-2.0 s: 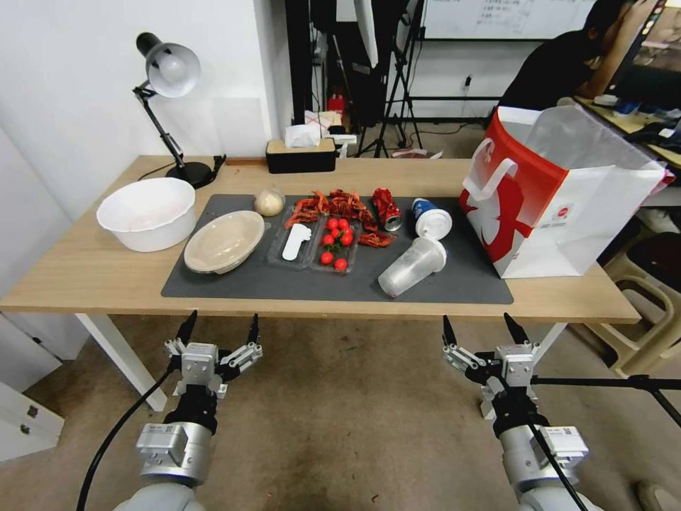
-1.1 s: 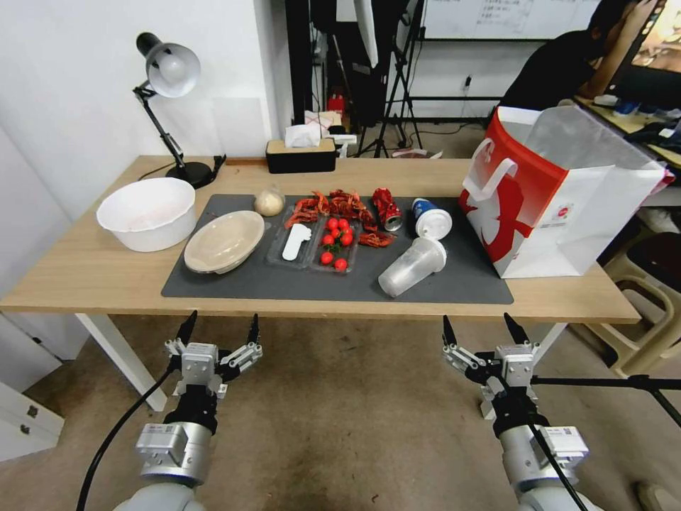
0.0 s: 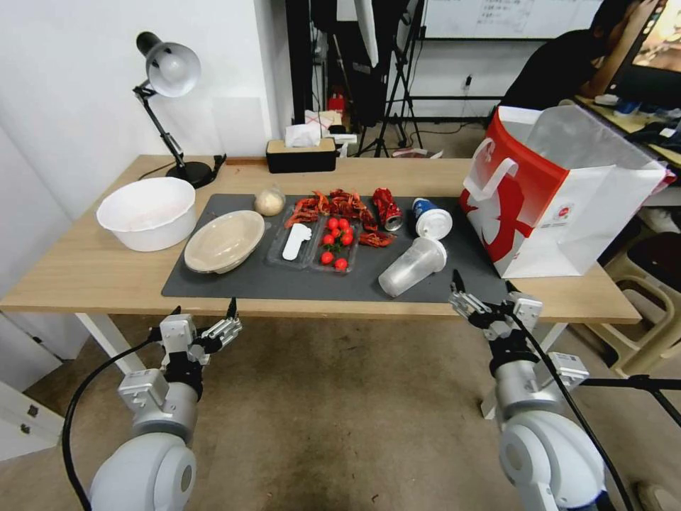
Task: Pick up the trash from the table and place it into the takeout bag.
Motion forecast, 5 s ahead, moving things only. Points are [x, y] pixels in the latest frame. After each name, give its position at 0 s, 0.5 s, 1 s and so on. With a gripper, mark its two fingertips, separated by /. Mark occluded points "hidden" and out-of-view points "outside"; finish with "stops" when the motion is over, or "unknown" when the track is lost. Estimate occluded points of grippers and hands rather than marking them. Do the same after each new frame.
clear plastic cup: [413, 266] [413, 266] [413, 266] [414, 263] [418, 260] [436, 229] [499, 159] [604, 92] [598, 111] [587, 126] hidden
robot's right gripper: [510, 280]/[458, 269] [454, 279]/[417, 257] [431, 283]/[398, 258] [423, 284]/[392, 261] [420, 278]/[398, 262] [425, 265]/[410, 254] [501, 156]/[486, 148] [593, 111]/[582, 103] [586, 136]/[577, 129] [604, 146]/[570, 122] [578, 91]/[540, 63]

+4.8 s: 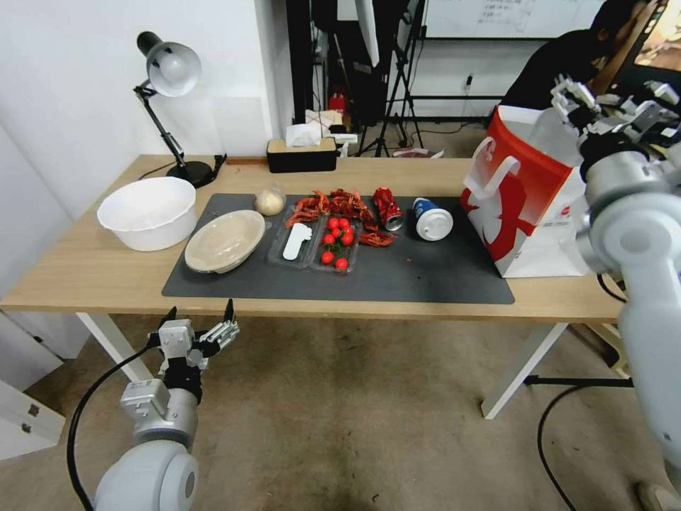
robot's right gripper: [601, 99]/[567, 63] [527, 163]/[472, 162] [501, 275]/[443, 275] [489, 318]/[434, 315] [489, 284]/[438, 277] [470, 232]/[429, 223] [456, 222]/[418, 213] [453, 224]/[417, 215] [453, 223]/[417, 213] [460, 222]/[425, 212] [450, 221]/[422, 213]

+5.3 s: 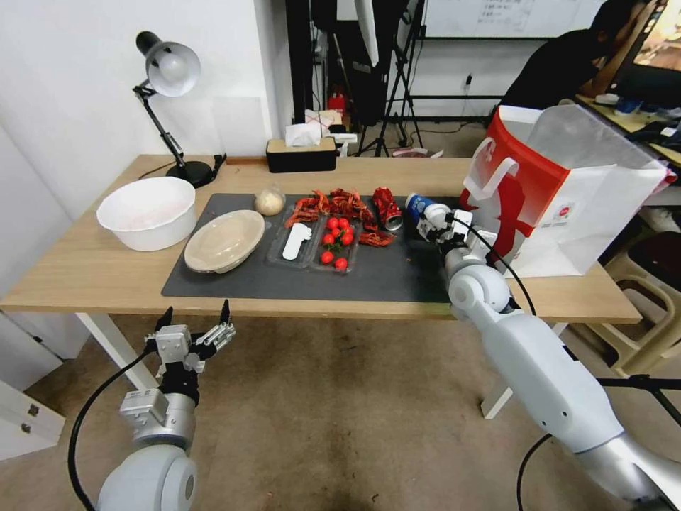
blue paper cup with white lid: [429, 213] [455, 125] [526, 105] [593, 103] hidden hidden hidden hidden hidden hidden hidden
robot's right gripper: [448, 218]/[423, 211] [462, 146]/[437, 138] [618, 87]/[582, 73] [636, 116]/[581, 96] [621, 66]/[575, 40] [524, 154]/[470, 157] [509, 201]/[454, 205] [494, 277]/[440, 279] [477, 311]/[424, 314] [482, 300]/[429, 301] [465, 237]/[423, 228]

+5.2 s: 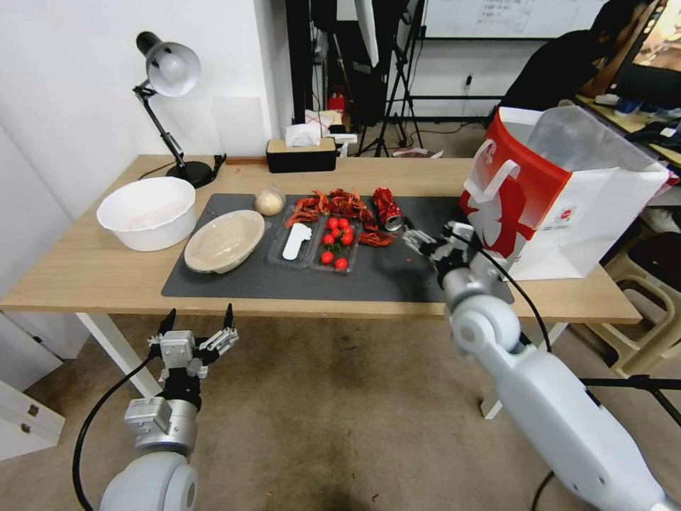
crushed red soda can: [387, 210] [387, 210] [387, 209] [387, 196] [389, 171] hidden hidden hidden hidden hidden hidden
robot's right gripper: [456, 230]/[416, 221] [431, 224]/[395, 215] [412, 217]/[379, 208] [397, 218]/[380, 213] [407, 166]/[389, 160] [510, 92]/[486, 85] [601, 134]/[566, 126] [605, 103]/[557, 80] [522, 136]/[476, 132] [475, 246]/[424, 255] [480, 300]/[428, 304]

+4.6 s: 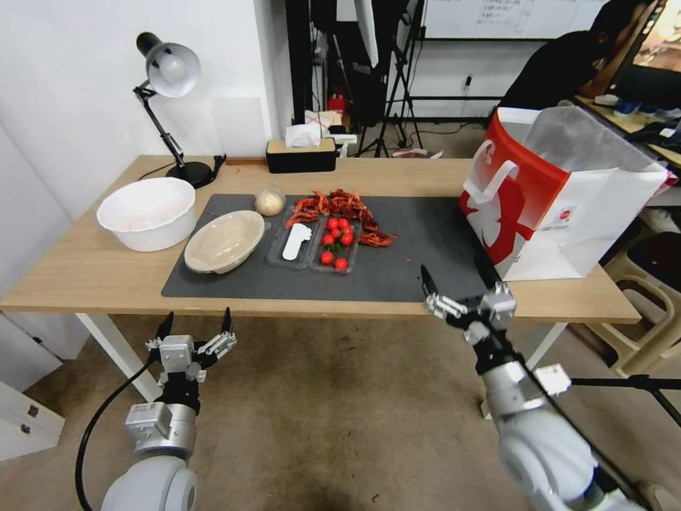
beige oval takeout bowl: [225, 242] [225, 242] [225, 242] [225, 242] [225, 242] [225, 242] [223, 241] [221, 238] [223, 230] [227, 219] [258, 196]
robot's left gripper: [174, 314]/[228, 309] [176, 314]/[230, 309] [176, 306]/[231, 305] [183, 268]/[234, 282] [185, 254]/[229, 277] [181, 252]/[217, 275] [187, 251]/[210, 270] [194, 255]/[207, 267] [200, 260]/[204, 264] [208, 256]/[208, 256] [250, 230]/[250, 230]
robot's right gripper: [476, 258]/[425, 265] [477, 307]/[425, 311] [473, 311]/[422, 315] [475, 307]/[423, 310] stops

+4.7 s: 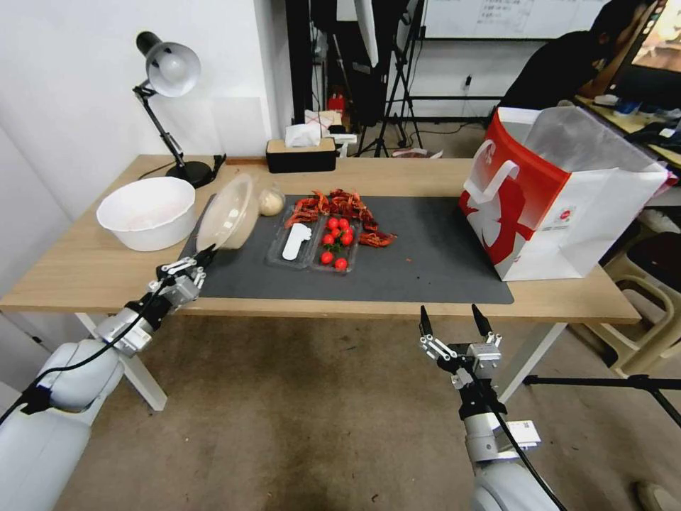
beige oval takeout bowl: [229, 215] [278, 183] [339, 155] [416, 133] [494, 111] [556, 101] [594, 108] [600, 140] [575, 181] hidden hidden
robot's left gripper: [213, 249]/[213, 249] [258, 228]/[258, 228] [290, 193]/[290, 193] [376, 162]/[376, 162] [459, 139]/[459, 139] [525, 120]/[525, 121] [573, 127]/[573, 127] [580, 137]/[582, 141] [552, 110]/[568, 143] [448, 100]/[483, 142] [371, 130]/[409, 162]
robot's right gripper: [474, 305]/[425, 306] [474, 306]/[425, 307] [478, 304]/[427, 305] [483, 301]/[432, 301] stops

